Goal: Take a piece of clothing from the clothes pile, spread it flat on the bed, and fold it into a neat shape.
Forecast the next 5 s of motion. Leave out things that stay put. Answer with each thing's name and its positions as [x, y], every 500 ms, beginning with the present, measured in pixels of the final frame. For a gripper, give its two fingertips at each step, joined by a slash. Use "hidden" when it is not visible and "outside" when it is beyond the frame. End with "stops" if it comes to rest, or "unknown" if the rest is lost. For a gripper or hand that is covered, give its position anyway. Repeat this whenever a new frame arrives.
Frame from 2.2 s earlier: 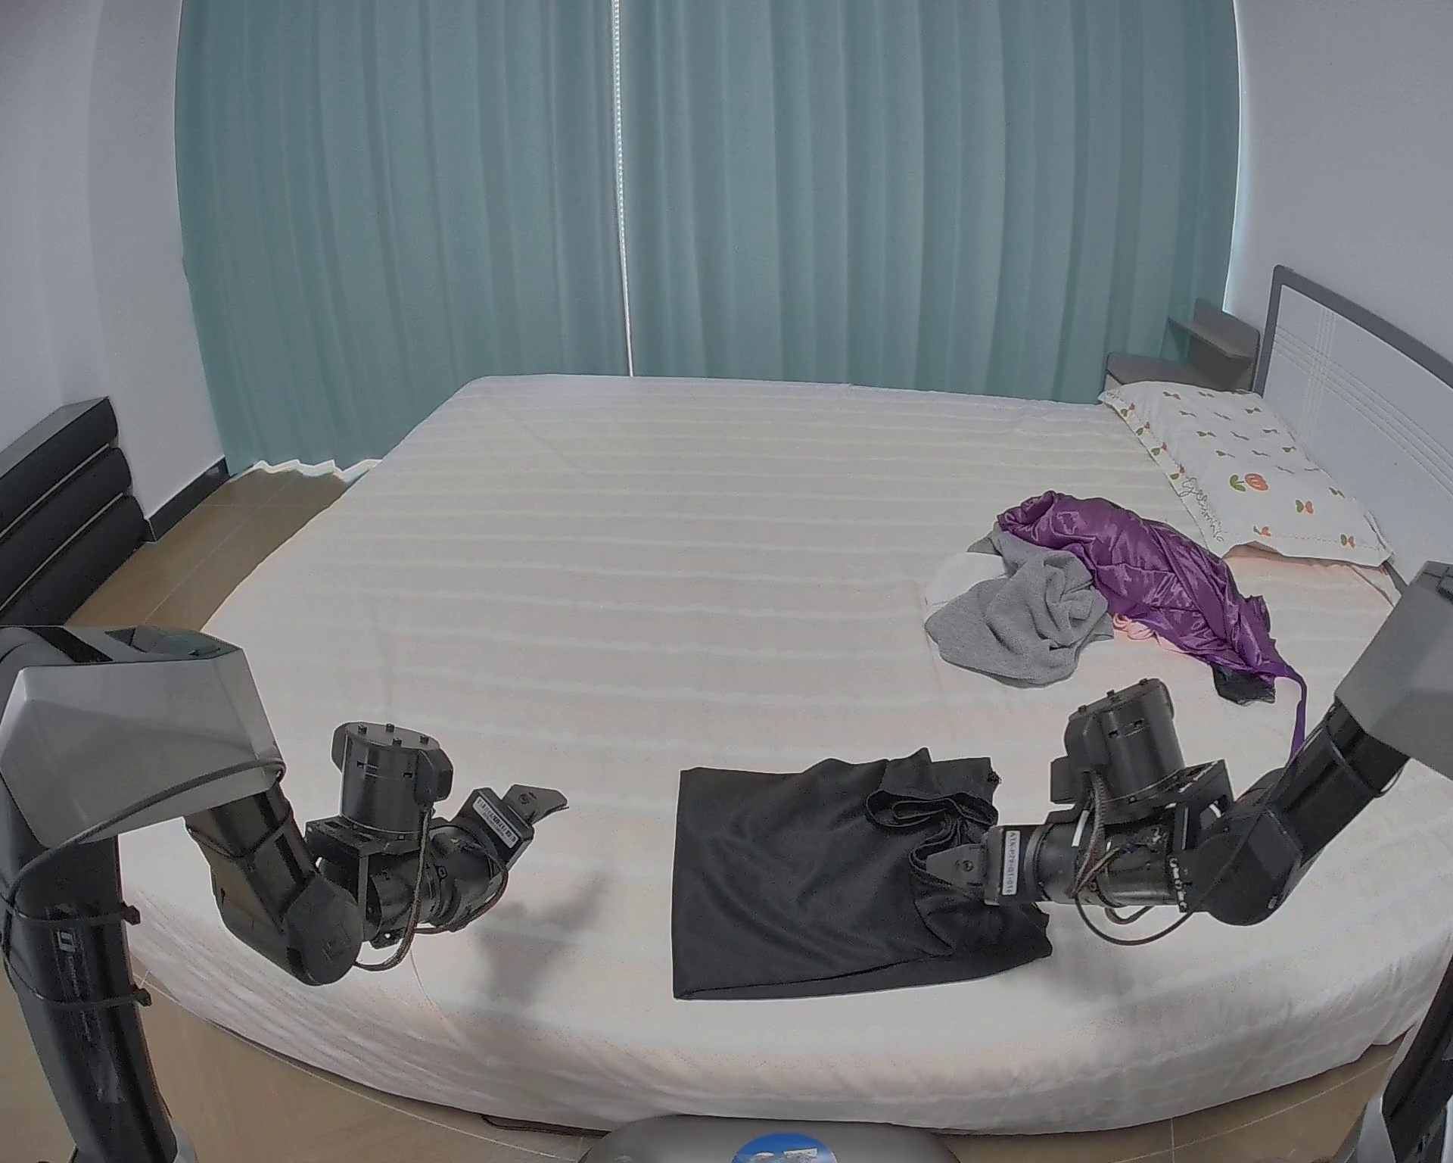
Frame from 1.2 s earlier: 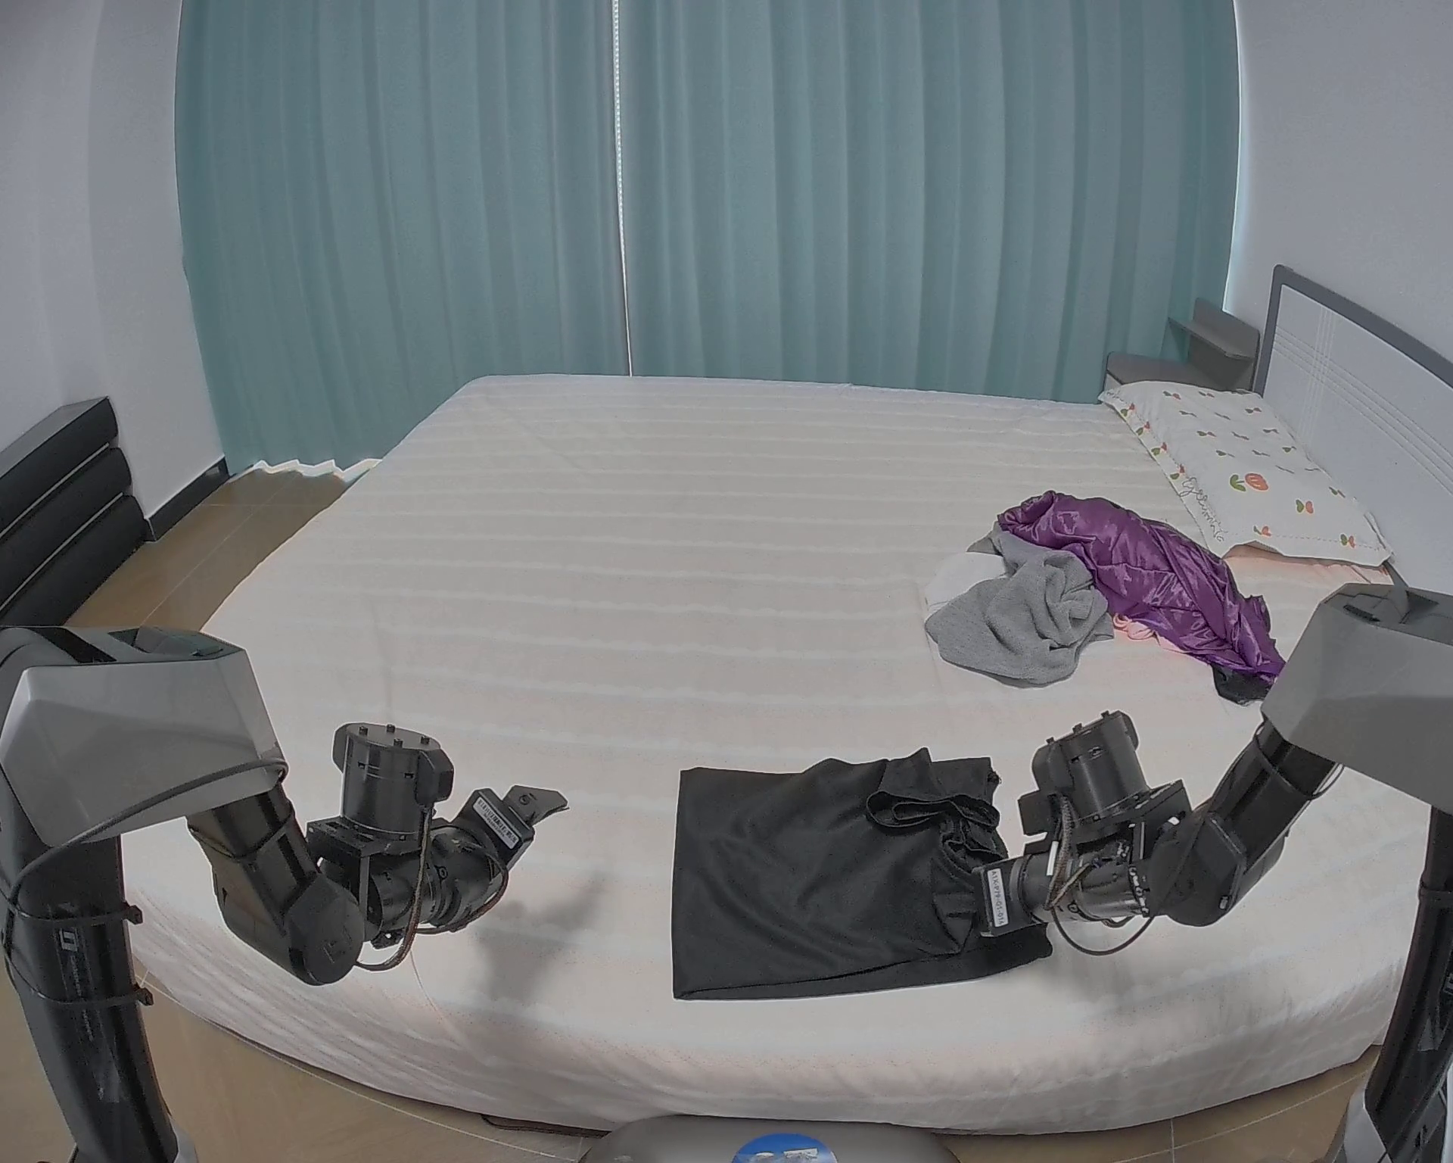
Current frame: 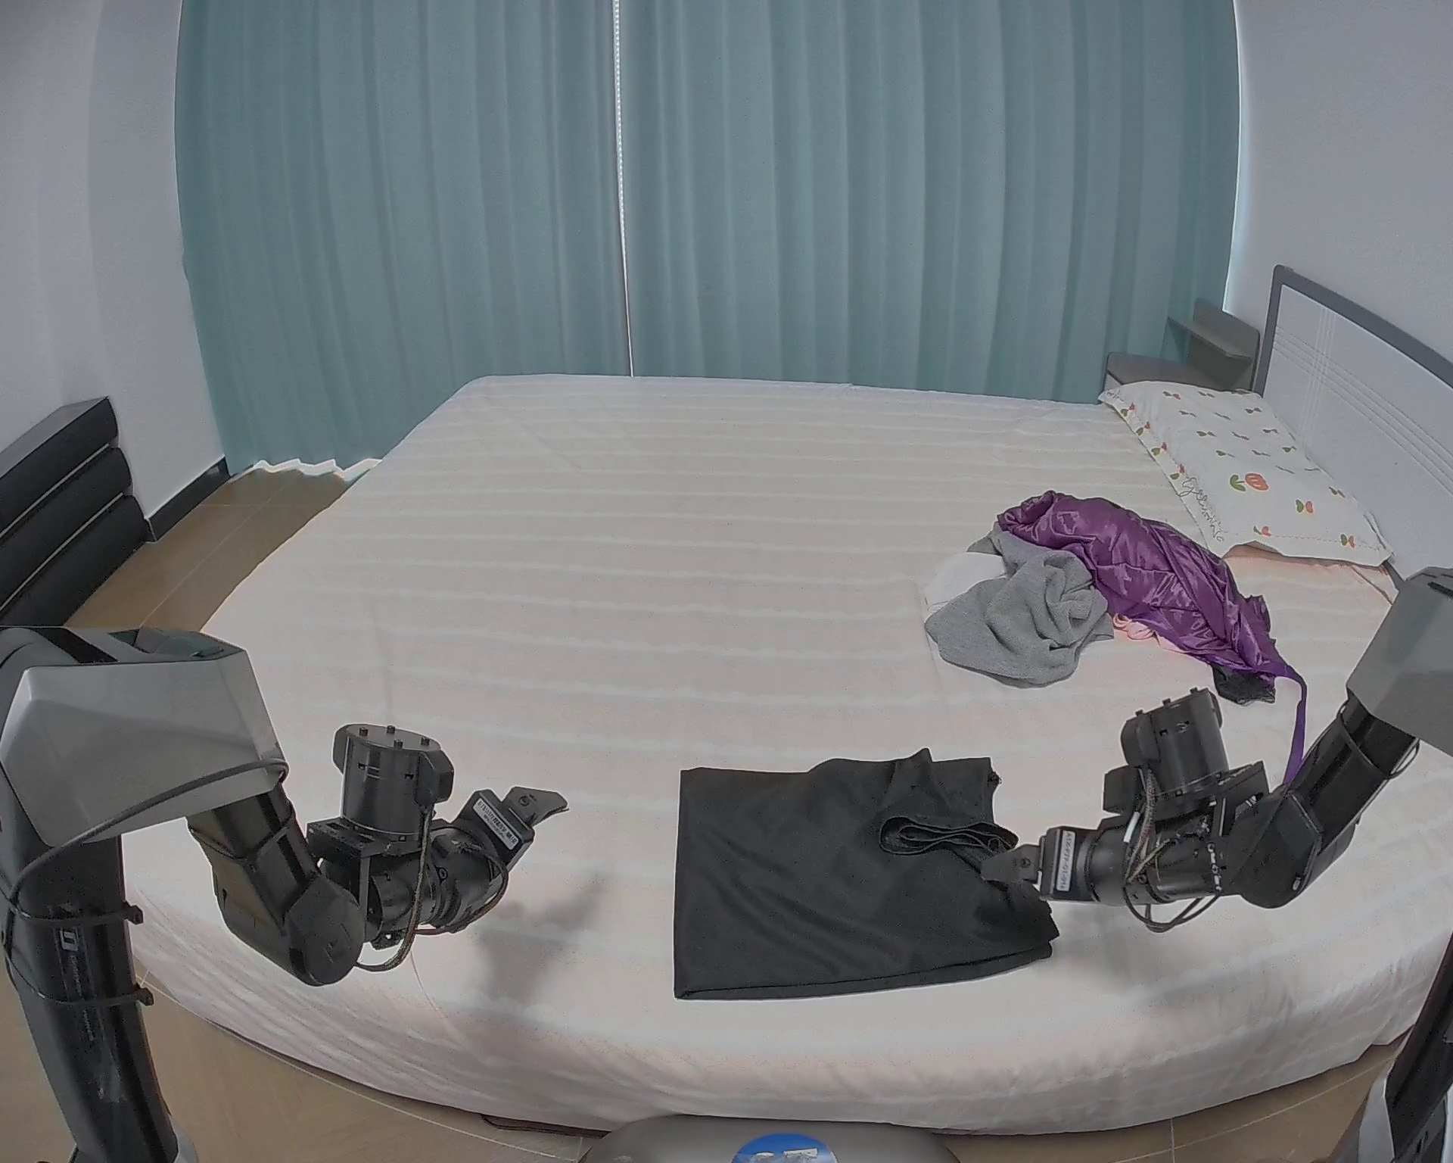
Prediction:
black folded garment: [854, 879] [854, 879] [855, 878] [856, 877] [856, 876] [856, 875] [856, 875] [844, 876] [812, 881] [772, 888] [770, 888]
robot's left gripper: [500, 877]/[559, 801] [494, 873]/[553, 797] [492, 873]/[550, 796] [492, 873]/[550, 797] [491, 874]/[550, 797] [493, 873]/[551, 797] [493, 873]/[551, 797] [497, 872]/[556, 796] [516, 851]/[579, 778] [553, 788]/[626, 730] [570, 801]/[649, 755]
robot's right gripper: [990, 873]/[1080, 881] [829, 842]/[926, 868] [843, 806]/[933, 837] [943, 728]/[1017, 771] [942, 719]/[1012, 764] [1000, 737]/[1004, 739] [1001, 729]/[1021, 744] [980, 737]/[1043, 784] [971, 756]/[1034, 802] [929, 765]/[997, 807] [911, 752]/[980, 793]

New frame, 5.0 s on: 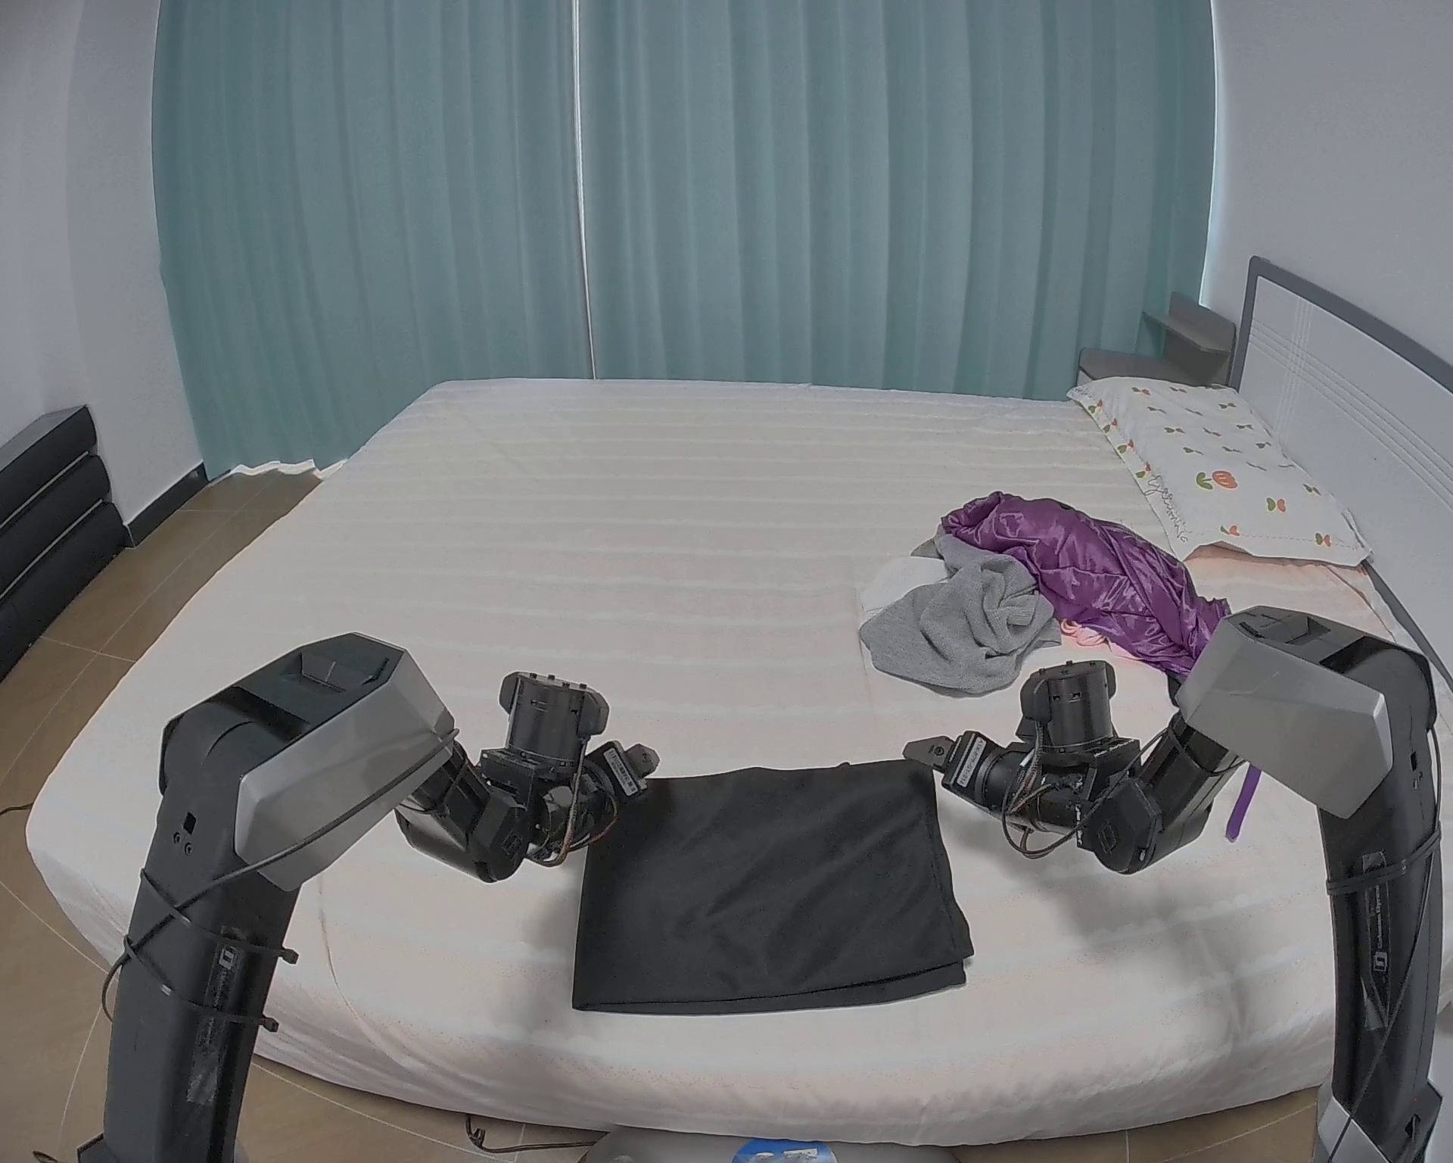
robot's left gripper: [571, 802]/[650, 756] [593, 777]/[597, 775] [591, 777]/[595, 774] [592, 776]/[596, 773] [556, 803]/[630, 752] [522, 846]/[602, 800] [475, 862]/[548, 816] [488, 846]/[577, 808] [513, 813]/[609, 777] [504, 824]/[596, 788] [519, 832]/[605, 797]
robot's right gripper: [911, 752]/[980, 793] [899, 737]/[968, 778] [912, 754]/[916, 756] [932, 745]/[936, 747] [905, 730]/[976, 772] [922, 745]/[995, 790] [928, 790]/[1005, 831] [918, 863]/[1001, 892] [910, 914]/[989, 925] [964, 938]/[969, 938] [927, 929]/[1015, 940]

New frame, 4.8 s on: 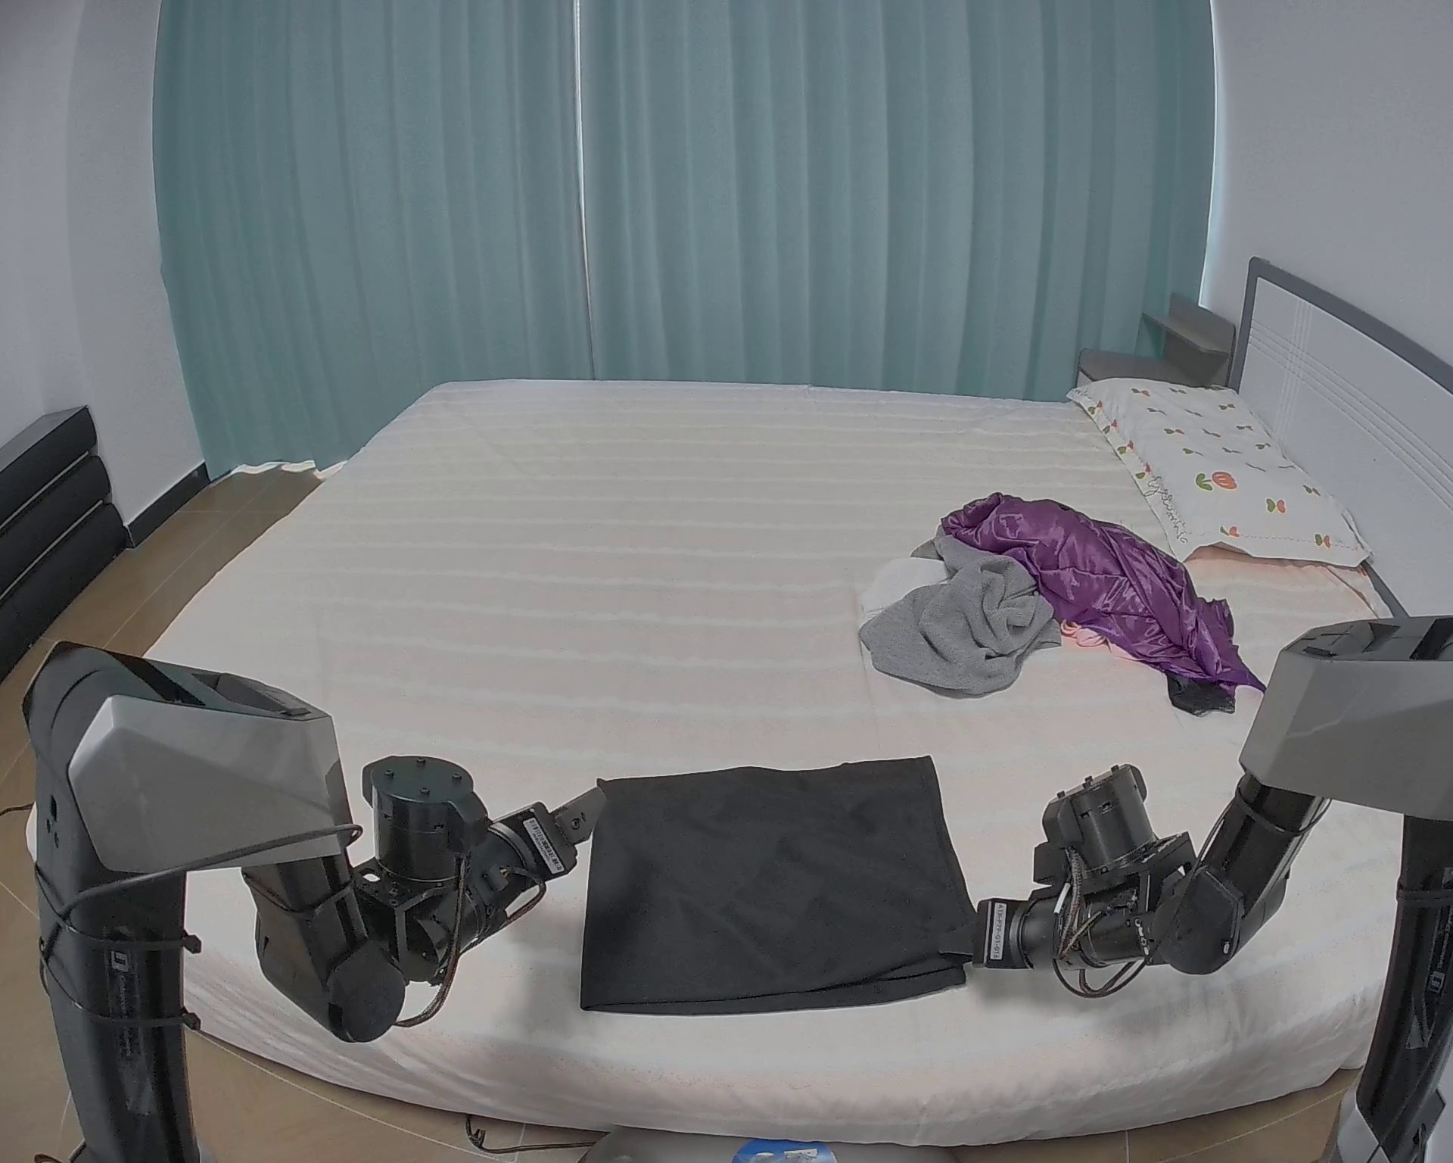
black folded garment: [776, 888] [776, 888] [776, 888] [774, 887] [771, 886] [762, 885] [741, 882] [709, 874] [684, 869] stops
robot's left gripper: [505, 828]/[594, 792] [544, 857]/[629, 826] [576, 858]/[663, 829] [612, 843]/[618, 841] [611, 837]/[617, 835] [597, 826]/[603, 823] [555, 813]/[561, 810] [525, 802]/[531, 799] [512, 791]/[518, 788] [514, 796]/[519, 793] [473, 805]/[551, 760]
robot's right gripper: [948, 943]/[991, 946] [942, 903]/[1026, 925] [958, 878]/[1038, 908] [965, 873]/[1043, 904] [970, 870]/[1048, 902] [971, 861]/[1046, 901] [971, 860]/[1045, 900] [970, 860]/[1045, 900] [970, 858]/[1045, 898] [968, 848]/[1042, 888] [975, 839]/[1048, 880]

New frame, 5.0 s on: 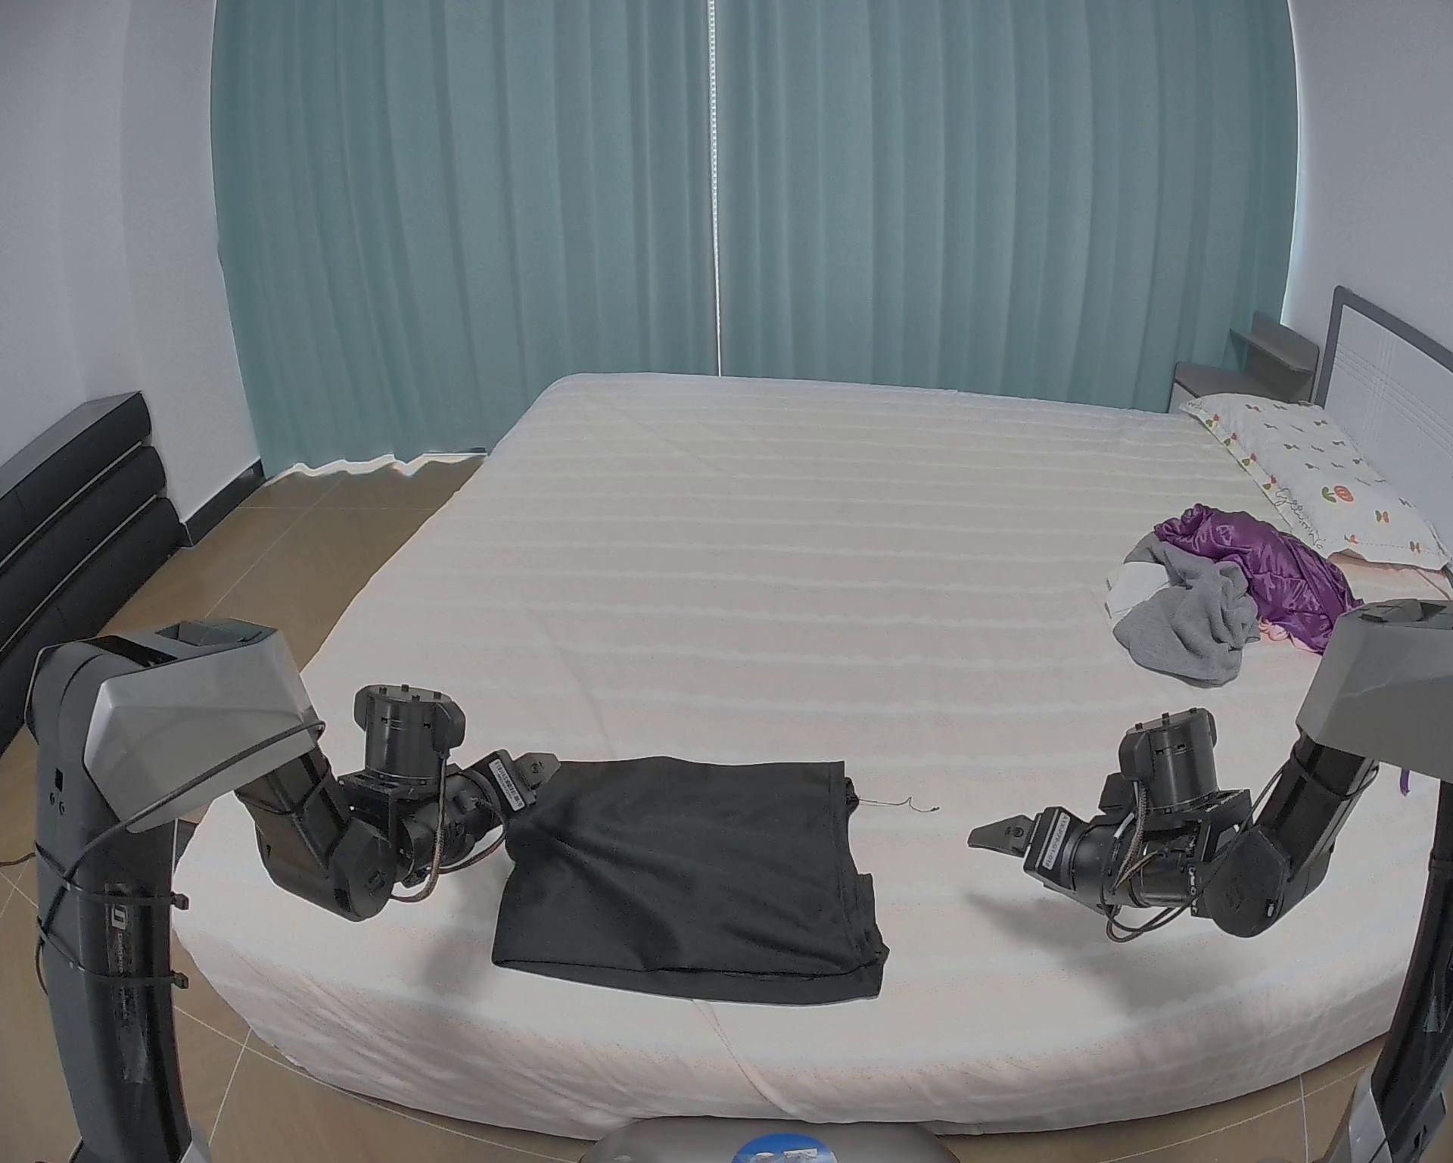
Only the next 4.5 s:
robot's left gripper: [473, 805]/[551, 760] [422, 745]/[498, 689] [302, 627]/[373, 549] [79, 605]/[140, 532] outside/[29, 777] outside/[53, 928] [11, 933]/[103, 967] [18, 946]/[112, 977] [70, 964]/[174, 1026] [76, 970]/[182, 1033]
robot's right gripper: [975, 839]/[1048, 880] [1046, 777]/[1114, 827] [1234, 678]/[1287, 732] [1383, 723]/[1422, 747] [1328, 976]/[1377, 922] [1370, 999]/[1451, 902] [1396, 946]/outside [1400, 943]/outside [1361, 982]/[1441, 923] [1360, 983]/[1439, 925]

